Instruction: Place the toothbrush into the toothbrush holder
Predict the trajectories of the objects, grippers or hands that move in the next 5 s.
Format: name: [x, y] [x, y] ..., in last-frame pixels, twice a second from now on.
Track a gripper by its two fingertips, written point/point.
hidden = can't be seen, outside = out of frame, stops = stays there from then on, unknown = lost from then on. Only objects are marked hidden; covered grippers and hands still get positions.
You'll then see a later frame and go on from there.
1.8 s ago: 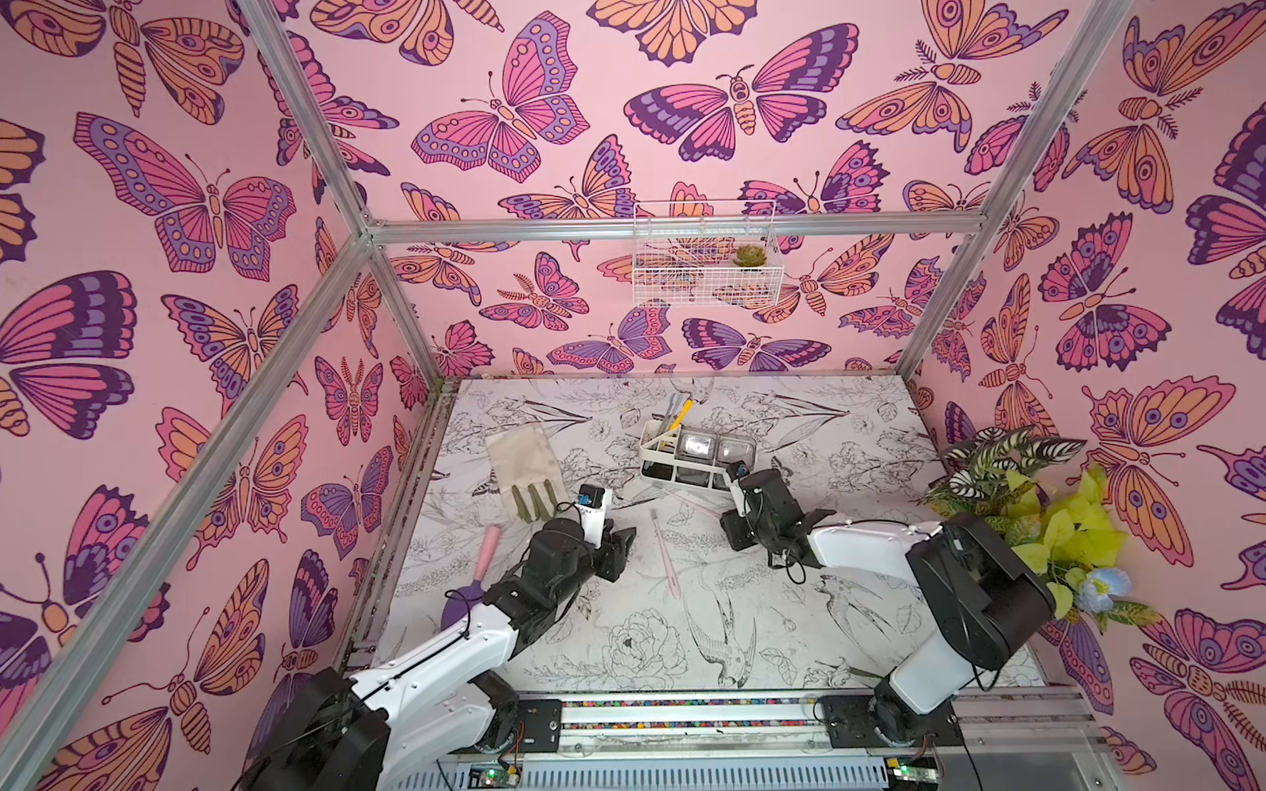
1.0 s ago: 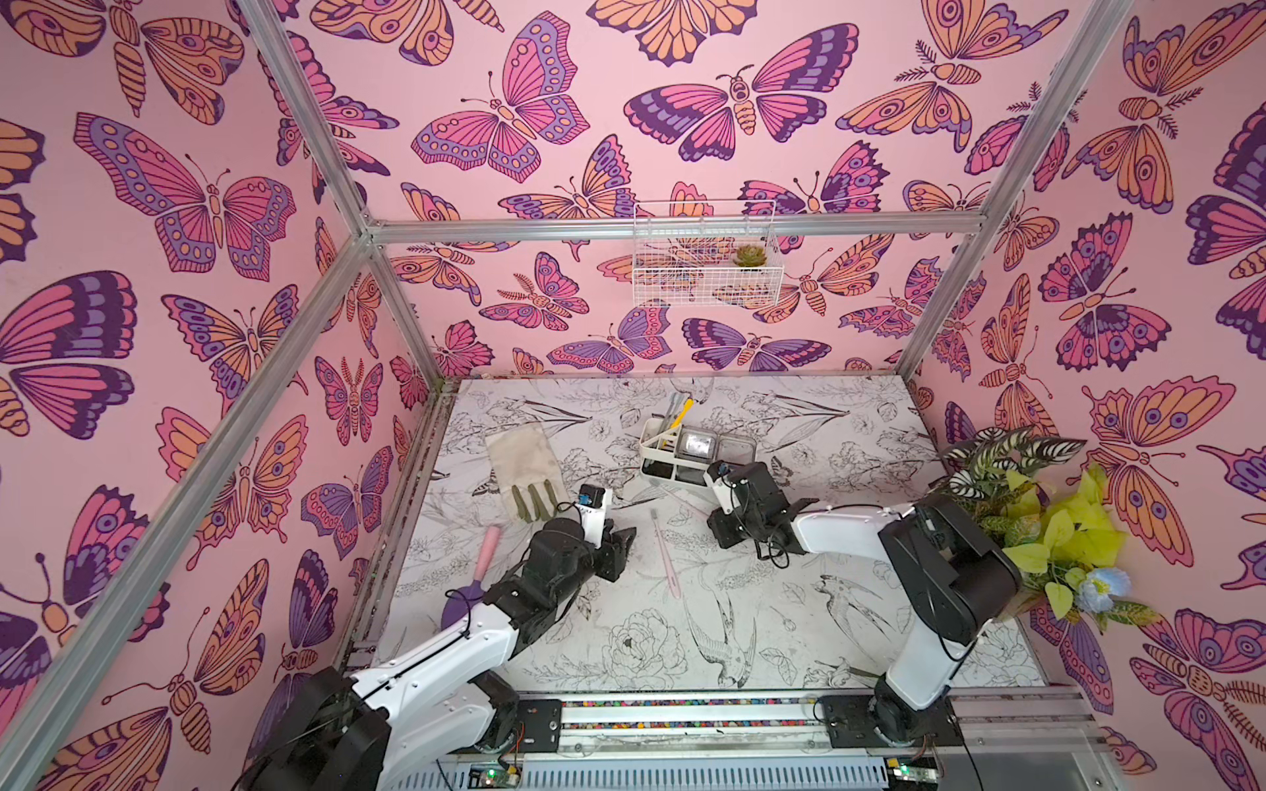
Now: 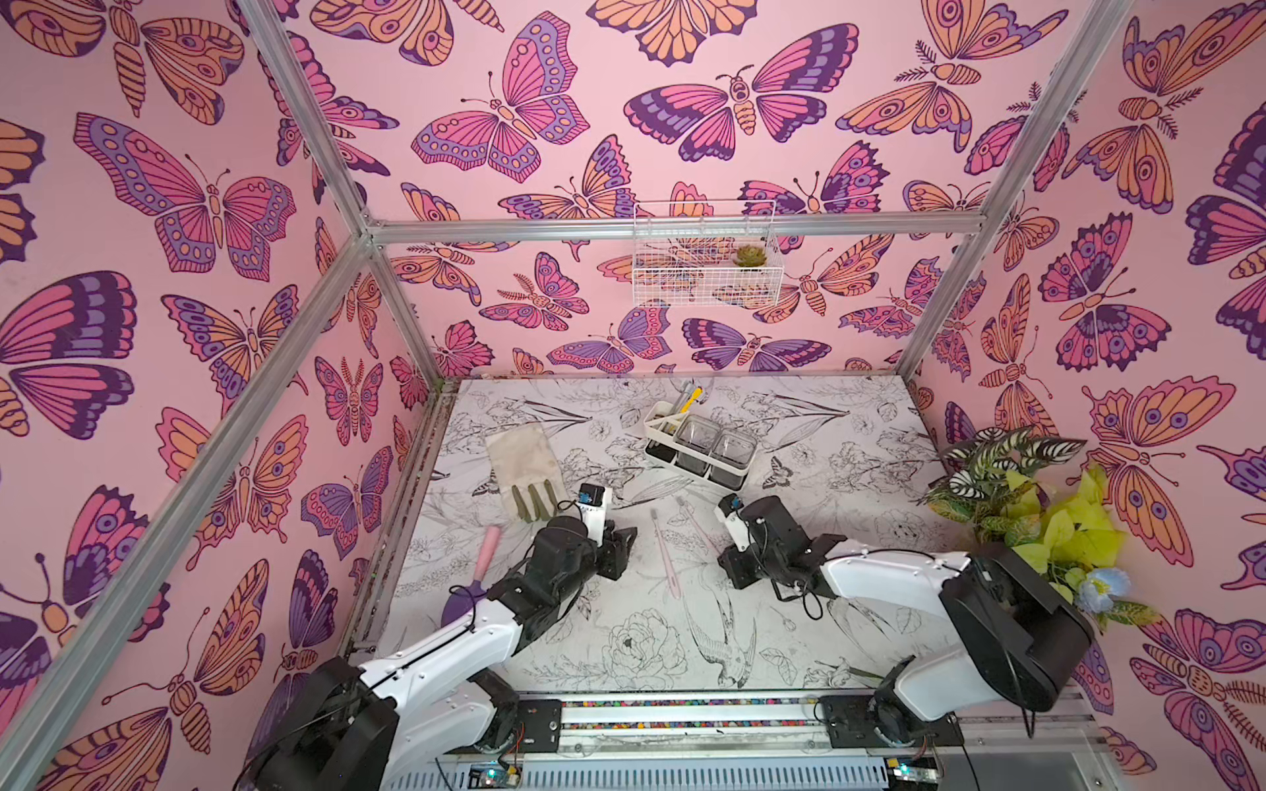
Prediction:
left gripper: [611, 520]/[635, 530] [615, 520]/[641, 530] [617, 520]/[643, 530] [617, 520]/[643, 530] [617, 520]/[643, 530] [617, 520]/[643, 530] [625, 517]/[648, 527] [654, 507]/[673, 520] [672, 498]/[690, 512] [678, 492]/[696, 504] [682, 492]/[696, 501]
right gripper: [718, 558]/[732, 546] [718, 558]/[732, 546] [702, 544]/[718, 534] stops

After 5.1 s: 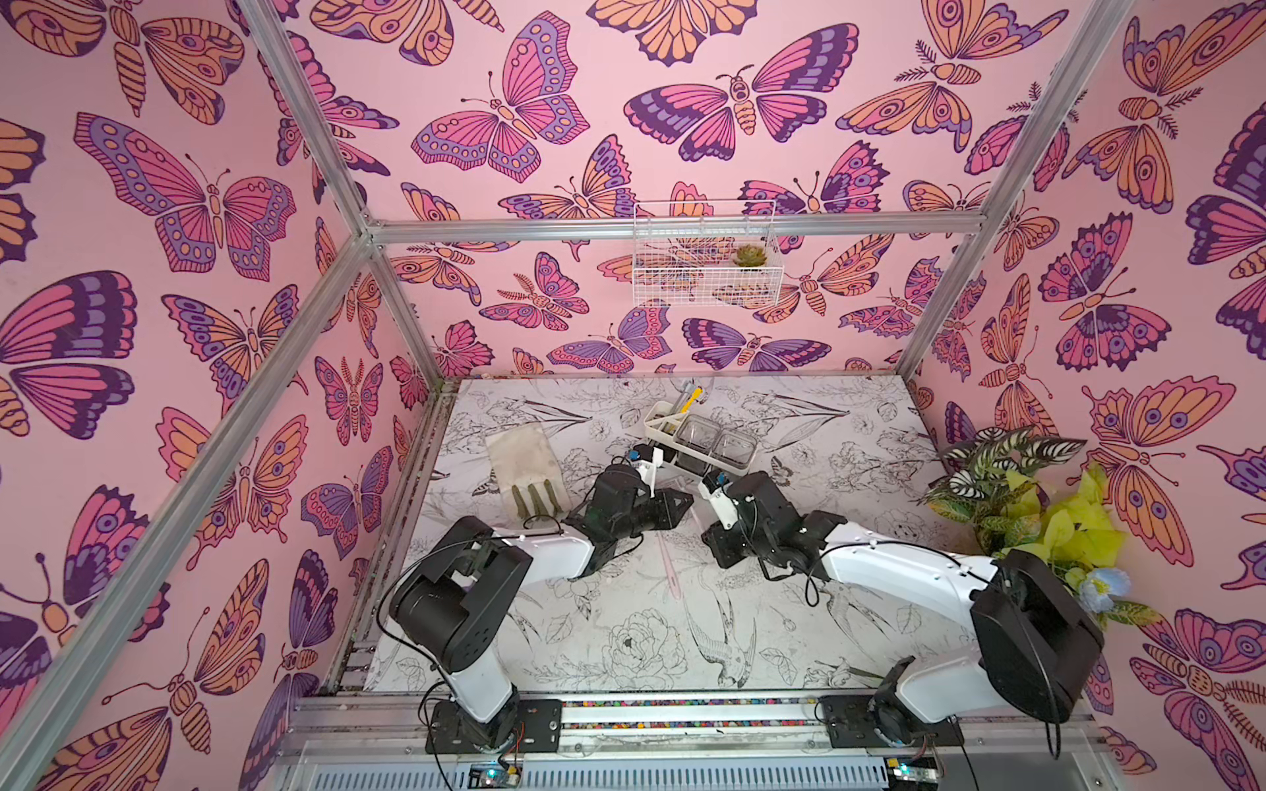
pale pink toothbrush: [702, 524] [701, 524] [698, 524] [693, 524] [686, 503] [677, 477] [670, 453] [667, 434] [662, 418] stops
left gripper: [683, 492]/[696, 500] [694, 492]/[700, 496] [693, 490]/[699, 494] [689, 485]/[695, 489] [687, 463]/[692, 467] [684, 437]/[690, 441] [682, 412]/[688, 416] [681, 398]/[687, 402] [674, 387]/[680, 391] [664, 387]/[670, 391] [661, 399]/[667, 403]
right gripper: [702, 538]/[708, 534] [701, 538]/[710, 532] [703, 537]/[719, 527] [714, 534]/[735, 523] [730, 538]/[751, 528] [748, 544]/[768, 534] [761, 549]/[781, 541] stops

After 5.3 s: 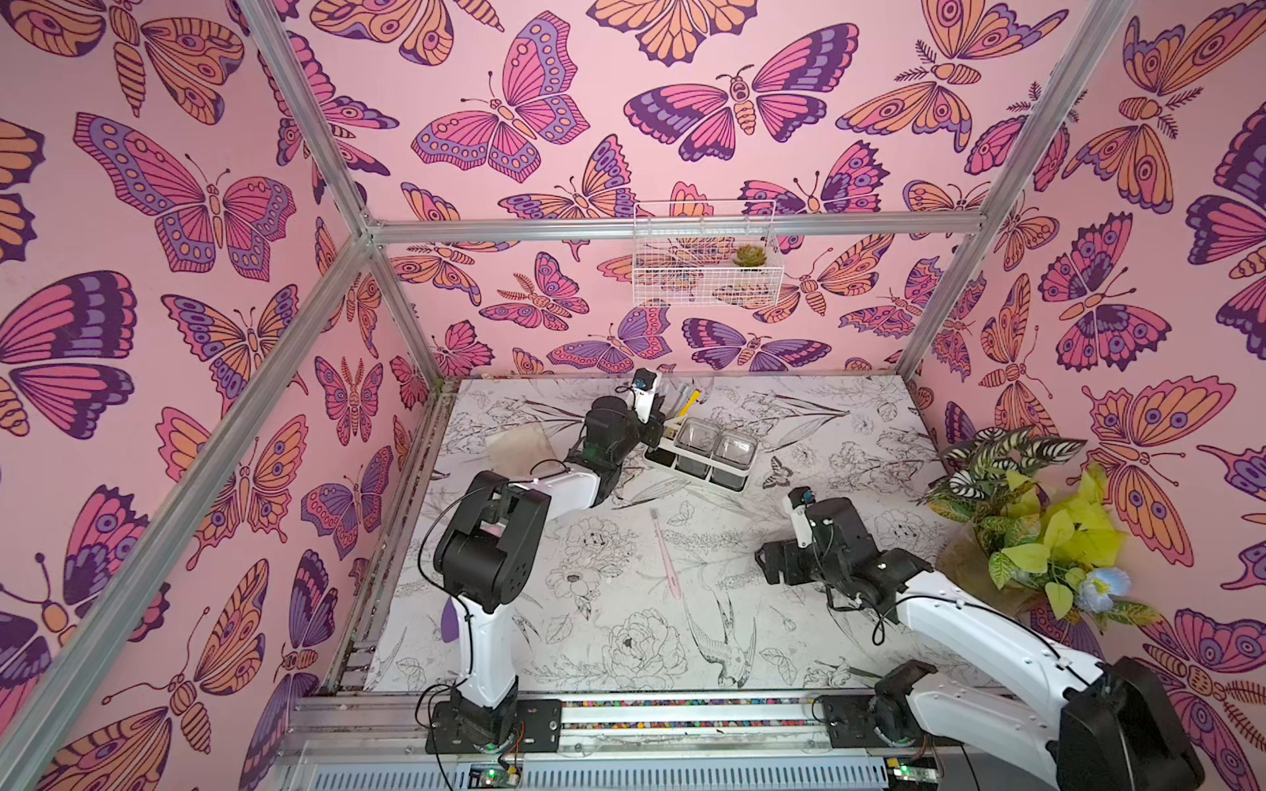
left gripper: [659, 409]/[665, 413] [669, 431]/[675, 435] [666, 435]/[673, 439] [663, 438]/[673, 443] [660, 439]/[675, 446] [659, 441]/[675, 450] [659, 444]/[676, 454] [661, 443]/[680, 455] [645, 446]/[666, 457] [619, 457]/[643, 463] [609, 477]/[633, 483]
right gripper: [754, 552]/[773, 544] [754, 552]/[773, 544] [754, 552]/[773, 544] [754, 552]/[773, 544] [754, 552]/[773, 544] [754, 552]/[773, 544] [753, 551]/[772, 543] [752, 550]/[772, 542] [739, 559]/[757, 548] [718, 570]/[733, 555] [697, 565]/[712, 553]

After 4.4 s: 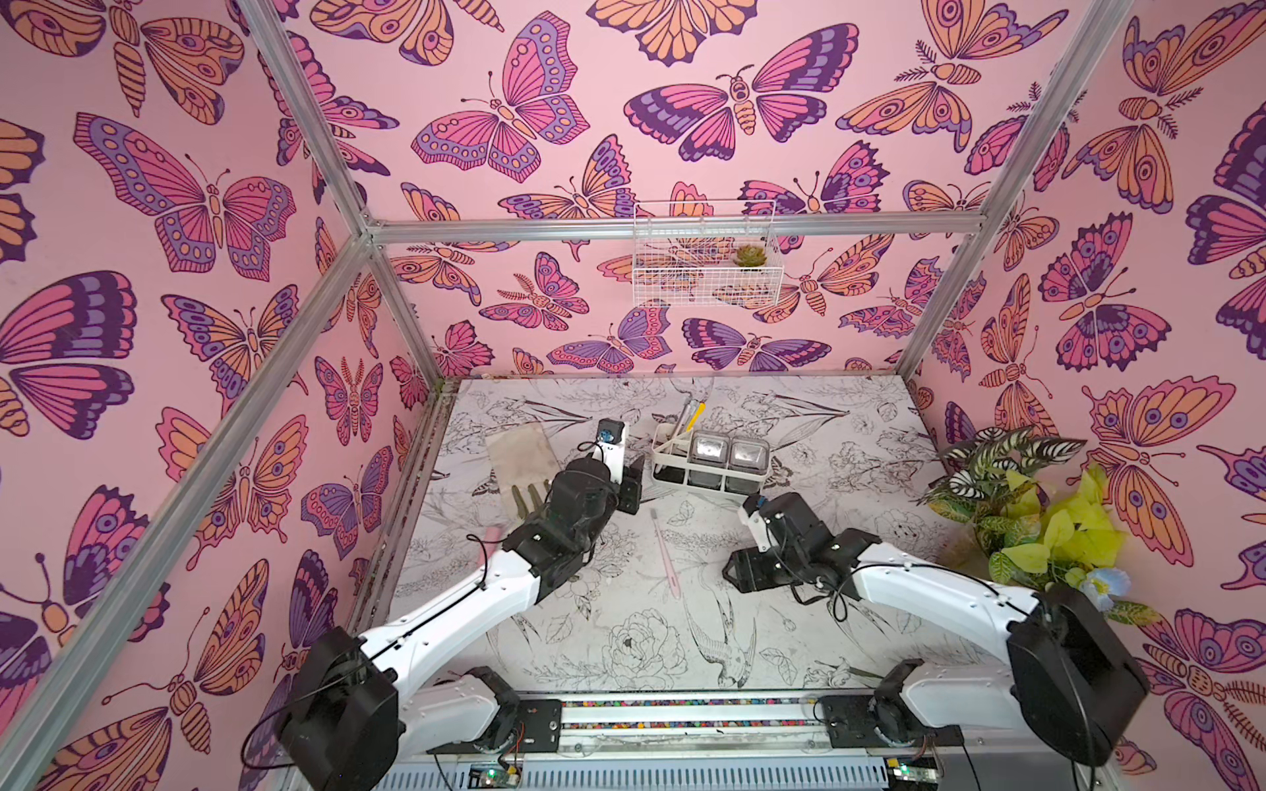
left gripper: [621, 453]/[645, 459] [611, 473]/[635, 479] [601, 492]/[625, 498] [591, 512]/[615, 518] [600, 512]/[624, 519] [613, 512]/[636, 520] [639, 510]/[659, 521] [657, 506]/[674, 520] [662, 500]/[679, 514] [667, 494]/[684, 508] [676, 496]/[686, 505]
right gripper: [722, 571]/[738, 556] [702, 566]/[716, 553] [681, 561]/[694, 550] [661, 556]/[672, 548] [666, 557]/[675, 551] [672, 557]/[678, 553] [679, 555]/[684, 551] stops

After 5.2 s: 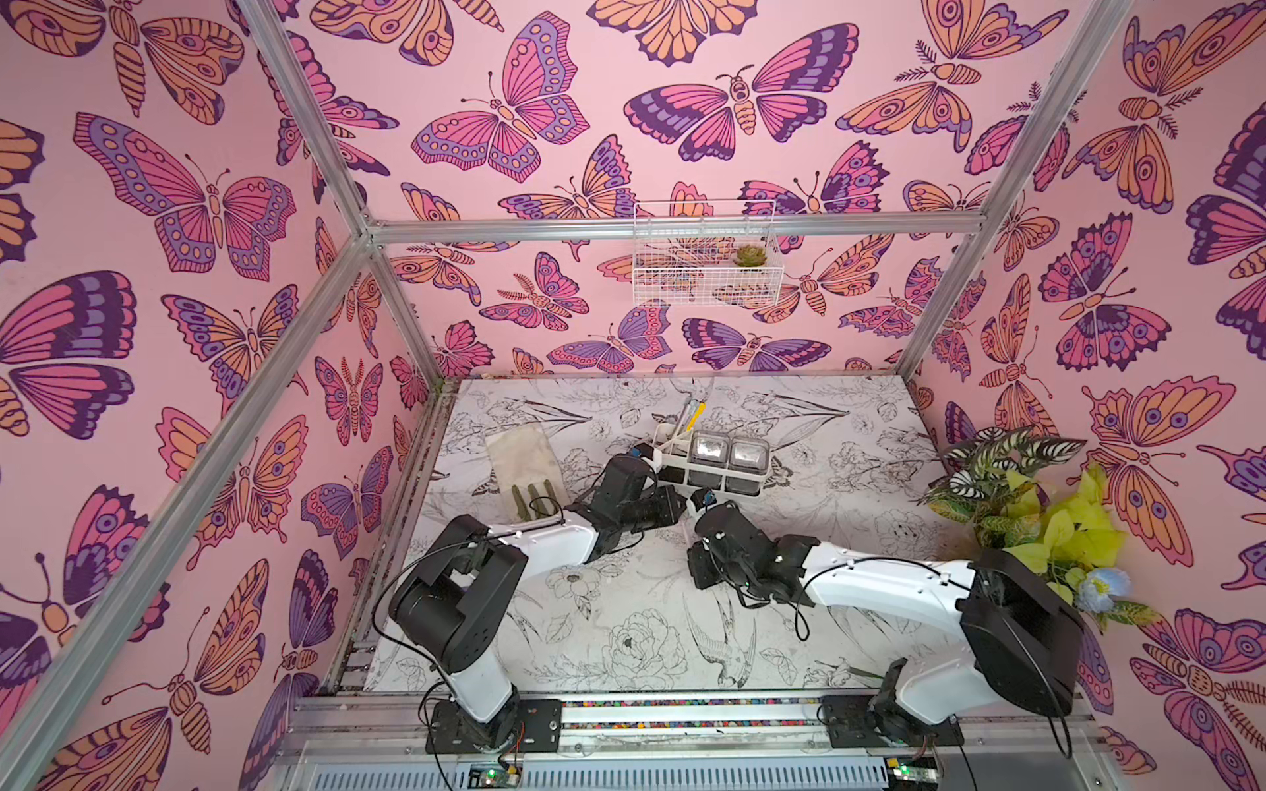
brighter pink toothbrush: [686, 542] [678, 542] [674, 537] [671, 524] [668, 502] [673, 470] [680, 444] [684, 432] [686, 430] [690, 423] [693, 416]
left gripper: [680, 496]/[686, 502] [677, 496]/[683, 500] [674, 484]/[680, 488] [672, 473]/[678, 477] [671, 452]/[677, 456] [683, 418]/[689, 422] [697, 390]/[703, 394] [705, 380]/[711, 384] [702, 388]/[707, 392] [697, 404]/[703, 408] [696, 412]/[702, 416]
right gripper: [688, 554]/[694, 550] [683, 558]/[696, 548] [694, 564]/[712, 552] [714, 563]/[734, 554] [740, 562]/[760, 554] [751, 563]/[771, 555] stops

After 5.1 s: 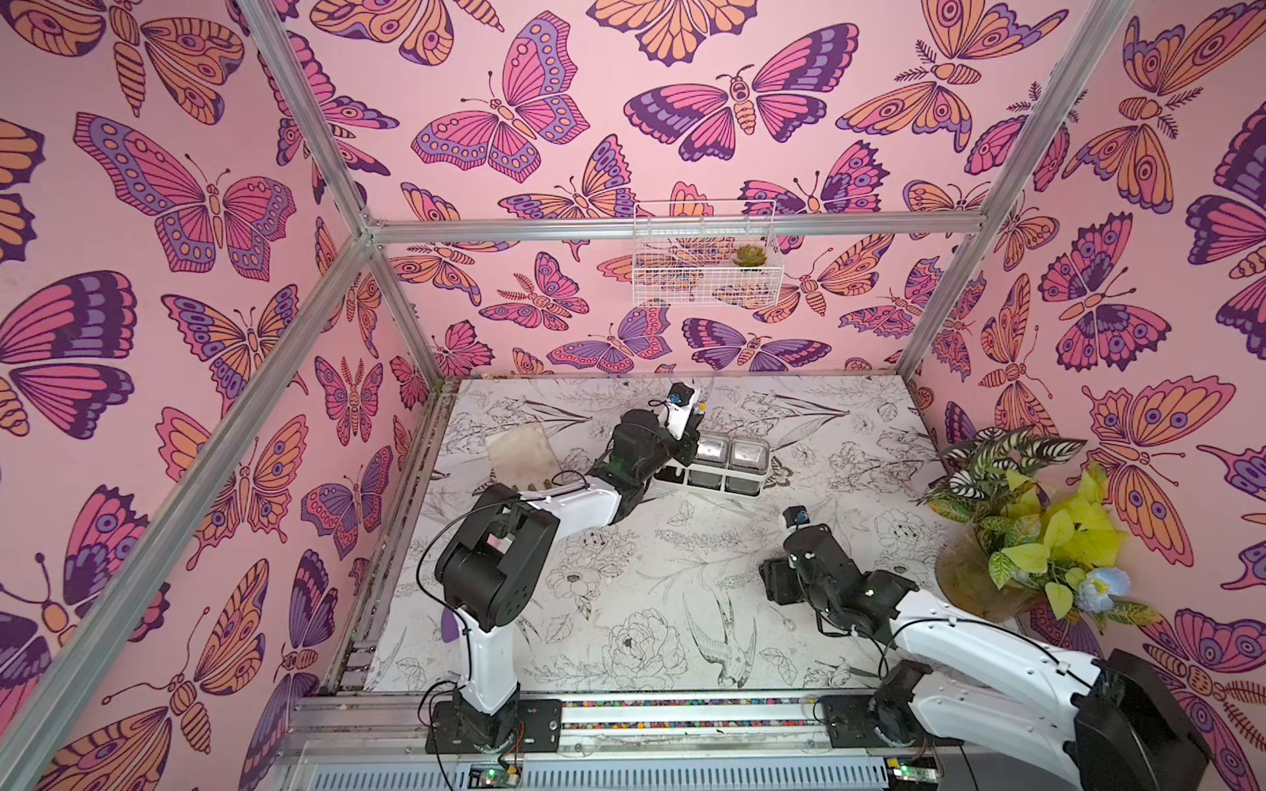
left gripper: [696, 413]/[702, 417] [693, 418]/[703, 422] [690, 419]/[704, 428] [688, 420]/[704, 430] [687, 426]/[704, 437] [681, 429]/[702, 444] [664, 422]/[692, 441] [603, 437]/[653, 460] [566, 463]/[624, 482] [530, 488]/[595, 504] [530, 488]/[595, 504]
right gripper: [760, 566]/[779, 558] [759, 566]/[779, 558] [758, 566]/[777, 558] [758, 565]/[777, 557] [758, 564]/[777, 556] [758, 563]/[777, 555] [759, 558]/[780, 550] [776, 530]/[805, 525] [799, 505]/[836, 503] [821, 481]/[866, 481] [835, 484]/[880, 484]

